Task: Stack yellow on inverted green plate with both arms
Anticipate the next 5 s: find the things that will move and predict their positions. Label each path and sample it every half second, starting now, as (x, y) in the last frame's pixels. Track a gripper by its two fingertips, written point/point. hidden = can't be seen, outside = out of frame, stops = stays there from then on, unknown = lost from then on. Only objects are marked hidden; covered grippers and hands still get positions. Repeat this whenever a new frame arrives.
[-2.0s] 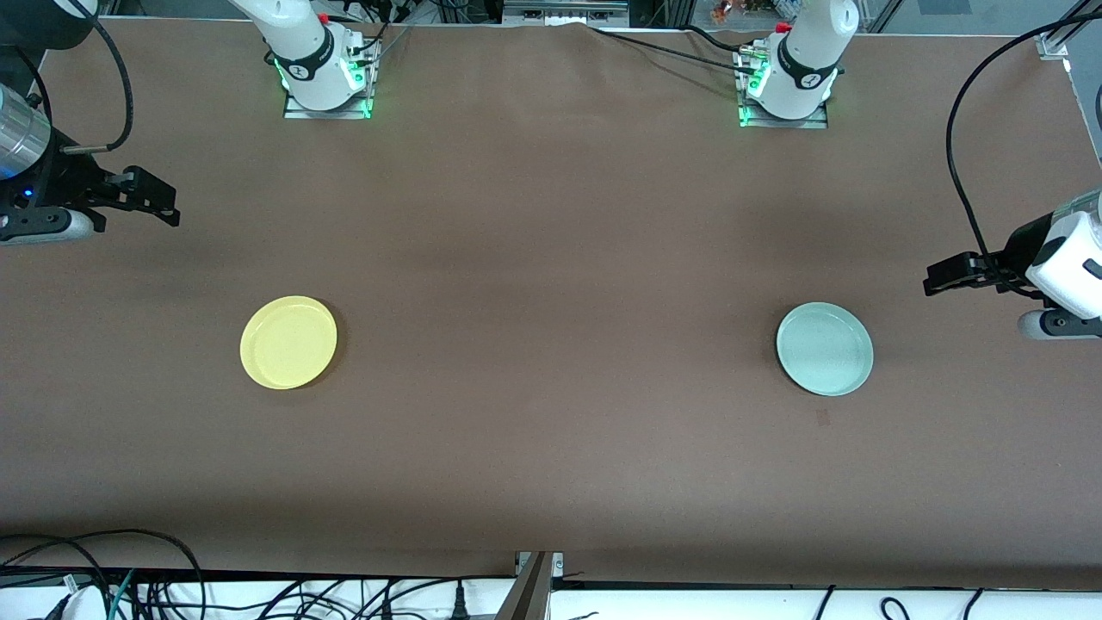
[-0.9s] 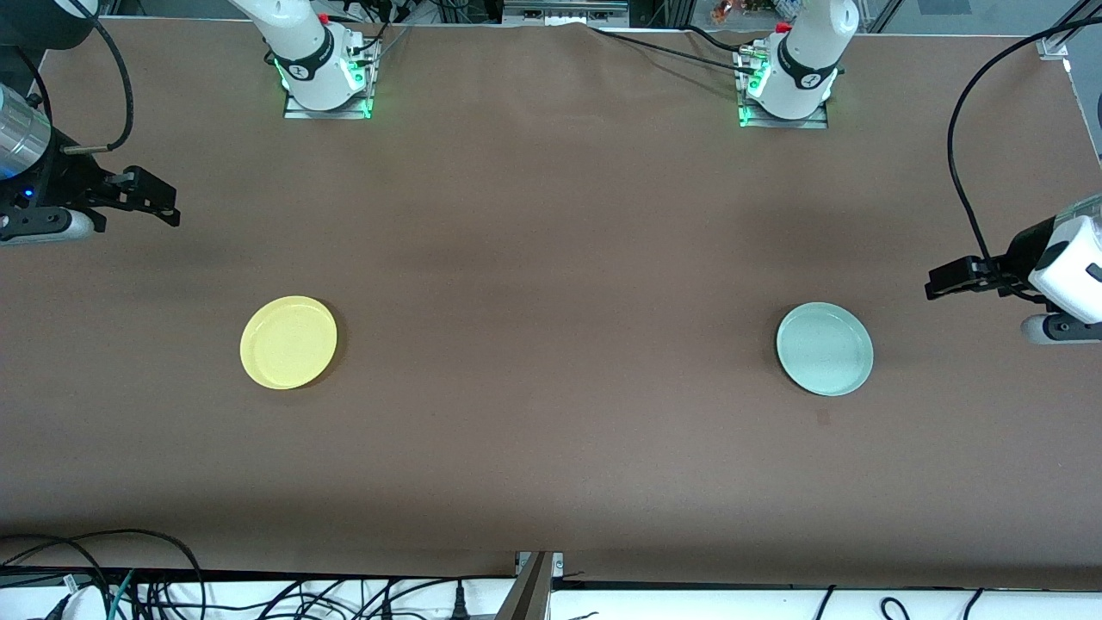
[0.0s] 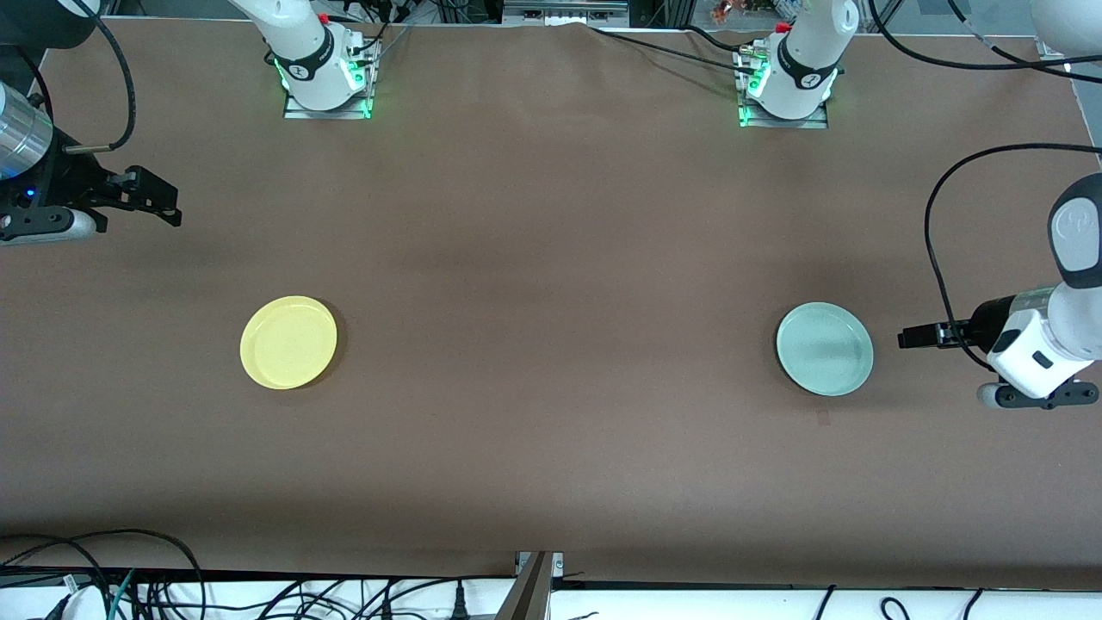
green plate: (825, 348) (825, 348) (825, 348) (825, 348) (825, 348) (824, 348) (821, 348) (818, 348) (816, 353) (804, 367) (770, 389)
robot's left gripper: (902, 340)/(958, 337) (891, 359)/(939, 360) (875, 363)/(918, 368) (870, 361)/(907, 369) (859, 358)/(892, 367) (855, 351)/(888, 360) (858, 352)/(871, 356) (863, 354)/(863, 354) (862, 360)/(863, 360) (859, 380)/(860, 380) (838, 414)/(839, 415)

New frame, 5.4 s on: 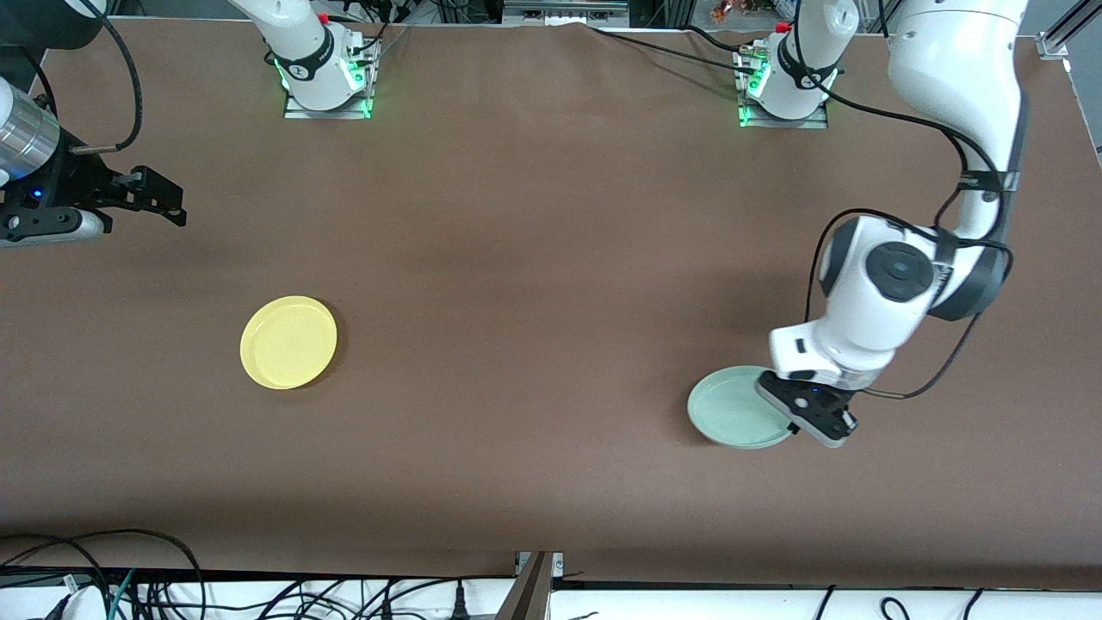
green plate: (744, 406) (704, 399) (664, 392) (628, 367) (620, 356) (614, 347) (594, 339) (585, 332) (578, 332) (571, 334) (564, 336)
robot's left gripper: (793, 428)/(794, 429) (729, 426)/(729, 427) (695, 404)/(696, 404) (642, 357)/(643, 357) (631, 340)/(632, 340) (621, 328)/(622, 327) (600, 319)/(600, 319) (582, 306)/(582, 306) (558, 284)/(560, 283) (529, 280)/(556, 280) (530, 298)/(577, 296)

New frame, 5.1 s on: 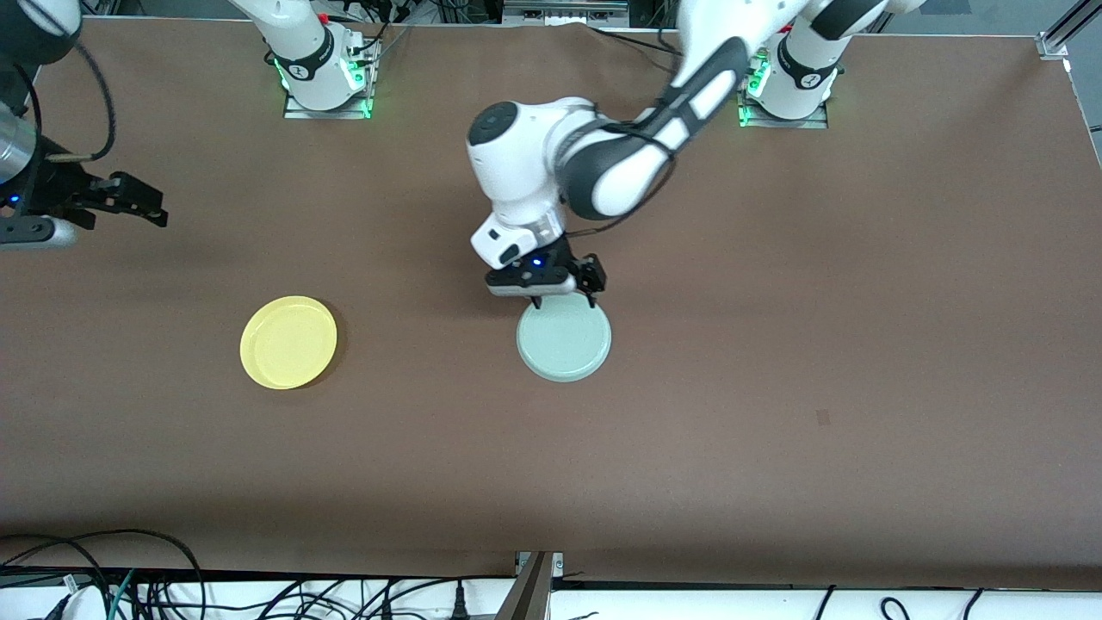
yellow plate: (288, 341) (288, 341) (288, 341) (288, 341) (295, 342) (318, 331) (447, 338) (533, 336) (565, 330) stops
robot's left gripper: (540, 303)/(589, 302) (648, 338)/(708, 340) (814, 346)/(879, 343) (919, 298)/(987, 295) (931, 278)/(996, 277) stops
robot's right gripper: (97, 223)/(163, 220) (126, 266)/(179, 270) (185, 333)/(227, 341) (230, 335)/(258, 342) (251, 339)/(252, 339) (273, 323)/(273, 324) (390, 327)/(391, 327) (490, 322)/(491, 322) (521, 317)/(522, 317) (503, 323)/(528, 326) (398, 311)/(447, 320)

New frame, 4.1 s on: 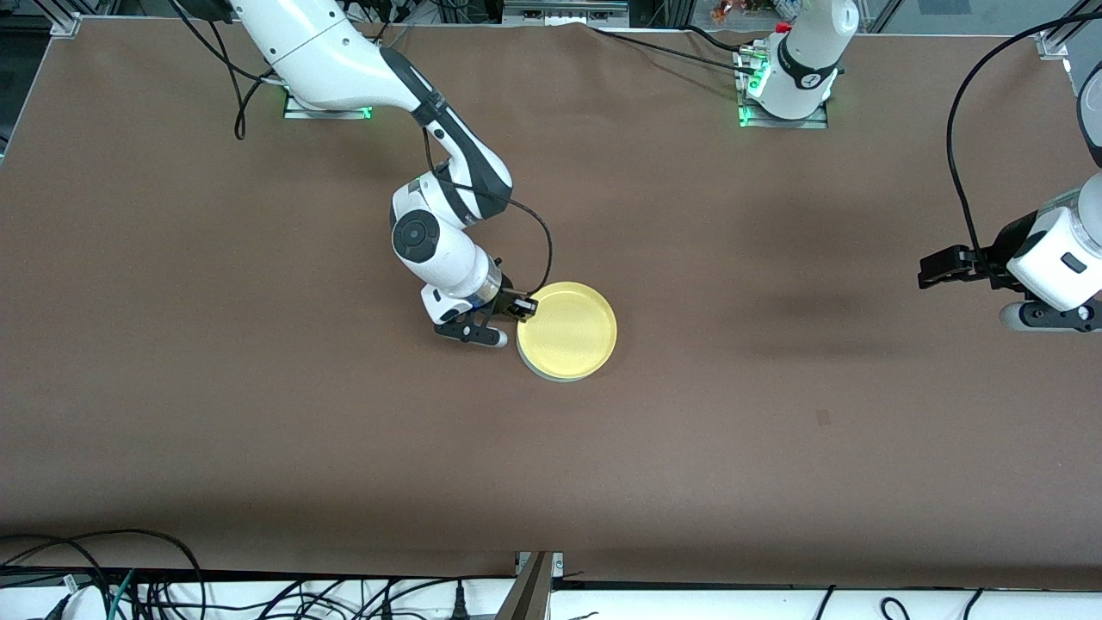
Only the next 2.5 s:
robot's right gripper: (521, 317)/(523, 318) (486, 322)/(520, 327) (337, 306)/(389, 316) (177, 257)/(239, 260) (97, 220)/(166, 222) (81, 222)/(148, 225)

